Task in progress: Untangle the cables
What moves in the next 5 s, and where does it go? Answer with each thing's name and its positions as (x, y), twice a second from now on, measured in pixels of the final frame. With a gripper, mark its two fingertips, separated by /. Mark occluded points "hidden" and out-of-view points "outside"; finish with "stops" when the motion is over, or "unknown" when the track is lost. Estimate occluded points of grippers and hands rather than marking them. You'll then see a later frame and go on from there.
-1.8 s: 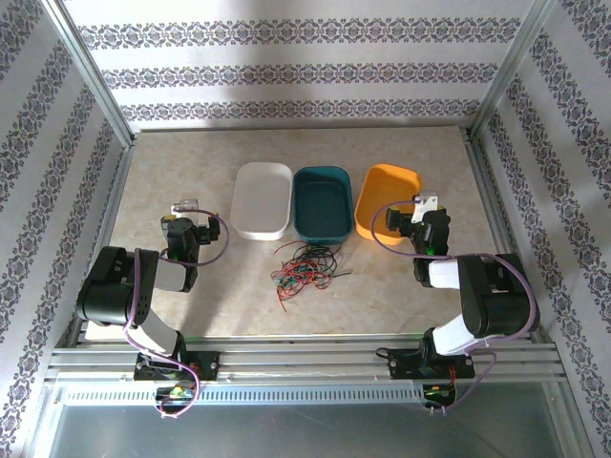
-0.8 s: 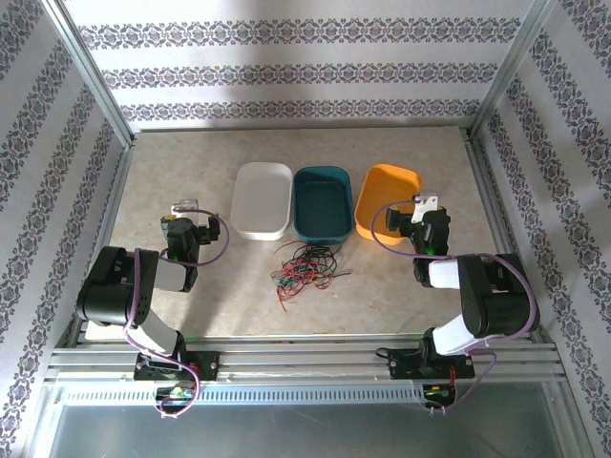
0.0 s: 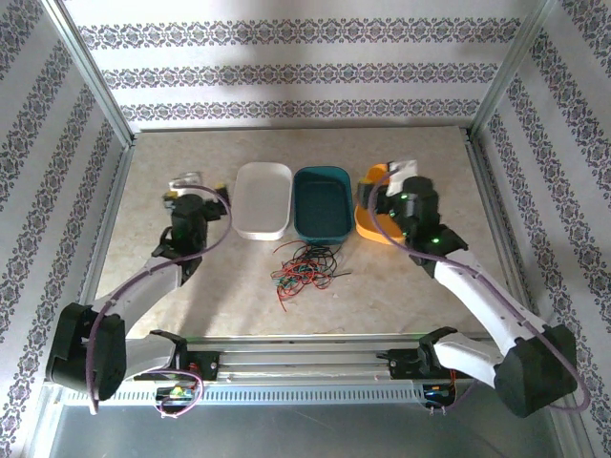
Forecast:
black cable: (314, 260) (314, 260) (314, 260) (314, 260) (314, 260) (315, 260) (318, 260) (322, 240) (337, 214) (408, 209) (492, 210)
black cable: (318, 261) (318, 261) (318, 261) (318, 261) (318, 261) (319, 261) (322, 261) (323, 255) (325, 245) (331, 250) (338, 259)
black cable: (316, 260) (316, 260) (316, 260) (316, 260) (316, 260) (317, 260) (319, 260) (323, 257) (324, 251) (328, 254) (333, 260)
red cables: (301, 275) (301, 275) (301, 275) (302, 275) (303, 276) (303, 276) (304, 275) (307, 275) (309, 275) stops
robot's left gripper: (180, 191)/(216, 186) (260, 236)/(290, 251) (258, 251)/(288, 265) (259, 256)/(287, 270) (269, 258)/(291, 270) (282, 262)/(293, 269) (289, 266)/(292, 267) stops
robot's right gripper: (364, 180)/(396, 177) (310, 251)/(323, 247) (298, 274)/(307, 270) (301, 272)/(310, 269) (304, 270)/(312, 267) (304, 270)/(312, 267) (302, 267)/(304, 266) (308, 219)/(308, 219) (347, 174)/(347, 174) (406, 168)/(406, 168) (501, 150)/(501, 150)

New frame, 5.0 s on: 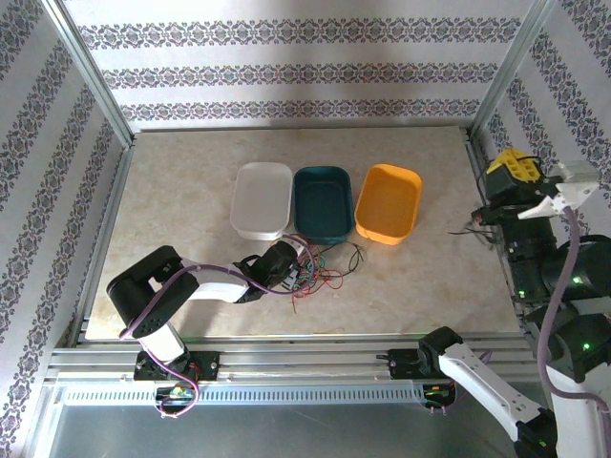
black cable: (492, 210) (390, 201) (326, 219) (335, 234) (348, 233) (361, 232) (381, 235) (411, 242) (447, 250) (479, 220) (440, 175)
black cable: (338, 259) (333, 259) (330, 259) (330, 258) (330, 258) (330, 257) (335, 260) (349, 269) (360, 278) stops
black cable: (333, 260) (329, 261) (327, 260) (327, 260) (327, 260) (327, 260) (331, 261) (341, 266) (349, 270) stops
robot's left gripper: (293, 263)/(293, 264) (293, 245)/(314, 263) (298, 226)/(320, 249) (306, 227)/(327, 250) (320, 226)/(324, 230) (324, 239)/(325, 240) (326, 254)/(327, 254) (327, 257)/(327, 258) (305, 277)/(308, 281) (295, 279)/(295, 279) (294, 272)/(294, 272)
robot's right gripper: (502, 150)/(502, 150) (360, 192)/(360, 192) (333, 203)/(333, 203) (320, 200)/(320, 200) (317, 198)/(317, 198) (375, 181)/(375, 181) (406, 222)/(406, 222) (417, 234)/(417, 234) (473, 211)/(473, 211) (509, 177)/(509, 177) (458, 119)/(458, 119)

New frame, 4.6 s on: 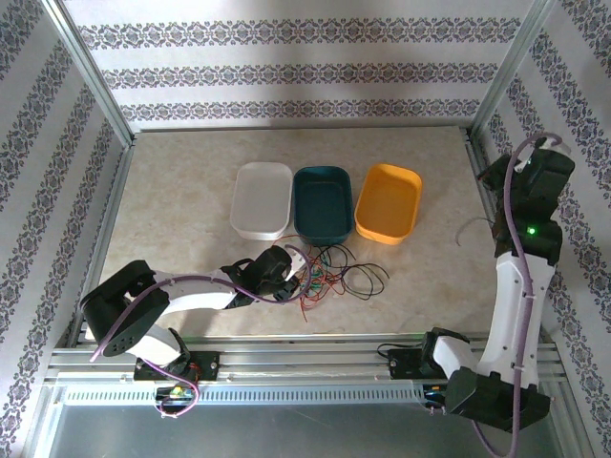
black cable: (484, 212) (429, 166) (403, 192) (392, 202) stops
black cable: (362, 279) (362, 279) (362, 279) (362, 279) (362, 279) (362, 279) (362, 279) (362, 282) (360, 254) (392, 188) (394, 184)
black cable: (349, 270) (349, 270) (349, 270) (349, 270) (349, 270) (349, 270) (349, 270) (349, 272) (345, 258) (353, 266) (355, 270)
robot's left gripper: (294, 278)/(294, 278) (294, 272)/(294, 272) (293, 270)/(293, 270) (294, 264)/(295, 265) (296, 259)/(299, 262) (310, 253)/(316, 260) (315, 252)/(321, 258) (316, 254)/(322, 260) (316, 258)/(321, 263) stops
robot's right gripper: (503, 161)/(503, 161) (443, 118)/(443, 118) (394, 171)/(394, 171) (380, 199)/(380, 199) (369, 187)/(384, 194) (348, 243)/(364, 245) (359, 285)/(375, 286) (373, 289)/(376, 290) (377, 245)/(377, 245) (421, 178)/(421, 178) (420, 167)/(420, 167)

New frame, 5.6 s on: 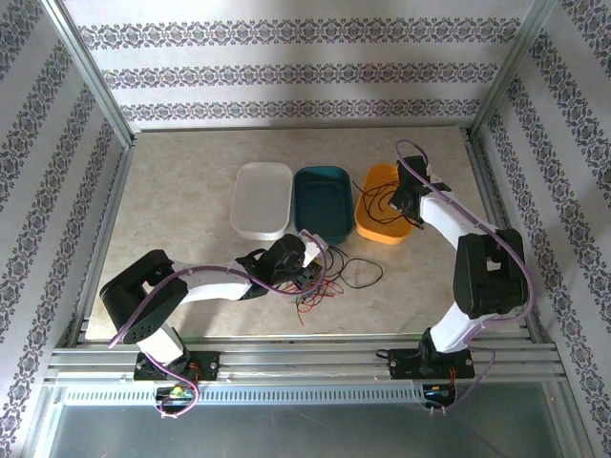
black cable: (385, 198) (390, 200) (395, 202) stops
black cable: (354, 271) (354, 271) (354, 271) (354, 271) (354, 271) (354, 271) (355, 271) (355, 271) (356, 267) (367, 251) (413, 201)
robot's right gripper: (409, 205)/(409, 205) (422, 215)/(422, 215) (432, 201)/(432, 201) (407, 205)/(407, 205) (396, 194)/(409, 199) (392, 201)/(407, 205) (337, 266)/(350, 265) (333, 270)/(348, 268) (339, 272)/(344, 271) (347, 251)/(347, 251) (411, 185)/(411, 185)

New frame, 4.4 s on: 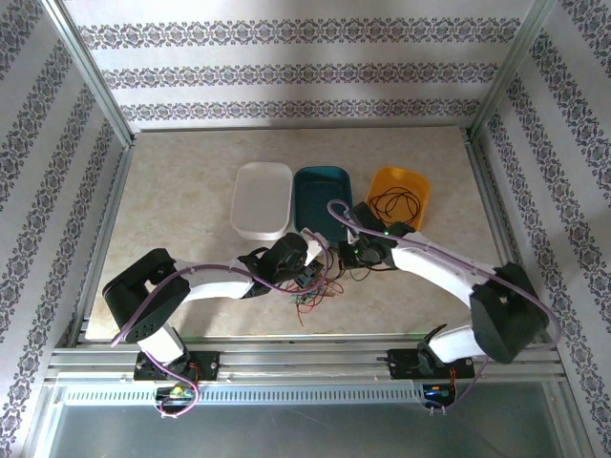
black cable: (356, 263) (410, 203) (425, 190) (403, 199) (390, 209) stops
black cable: (327, 269) (327, 269) (327, 269) (327, 269) (327, 269) (327, 269) (327, 269) (326, 270) (331, 263) (357, 231) (391, 193)
red cables: (314, 288) (314, 288) (314, 288) (314, 288) (314, 288) (314, 288) (314, 288) (314, 288) (319, 282) (343, 265) (365, 256)
green cables: (307, 287) (307, 287) (307, 287) (307, 287) (307, 287) (307, 287) (307, 287) (307, 287) (313, 284) (339, 267) (365, 253)
robot's left gripper: (314, 257)/(319, 263) (314, 258)/(319, 264) (314, 259)/(319, 265) (315, 259)/(321, 264) (315, 259)/(321, 264) (314, 258)/(319, 264) (309, 255)/(315, 261) (307, 260)/(314, 269) (306, 264)/(313, 272) stops
robot's right gripper: (345, 259)/(345, 259) (394, 194)/(394, 194) (434, 180)/(434, 180) (409, 193)/(409, 193) (374, 207)/(374, 207) (378, 197)/(392, 199) (332, 249)/(345, 245) (339, 265)/(351, 262) (354, 261)/(354, 261) (389, 207)/(389, 207) (432, 180)/(432, 180)

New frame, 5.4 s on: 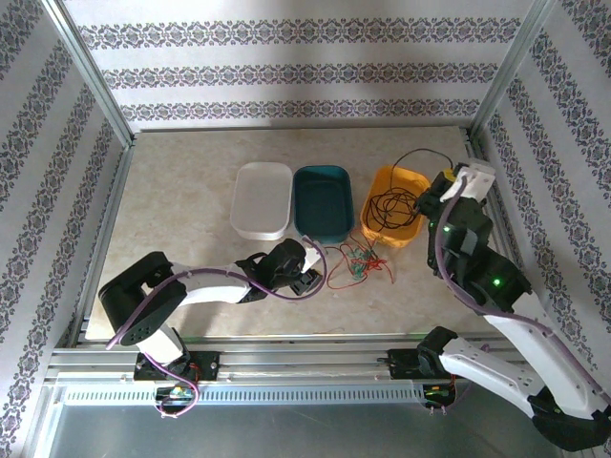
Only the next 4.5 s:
black cable: (406, 185) (399, 195) (392, 205) (386, 212) stops
robot's right gripper: (447, 172)/(447, 172) (477, 151)/(477, 151) (431, 177)/(431, 177) (415, 203)/(415, 203) (434, 200)/(434, 200) (463, 189)/(463, 189) (433, 186)/(433, 186) (401, 188)/(401, 188) (415, 208)/(415, 208) (405, 197)/(419, 203)

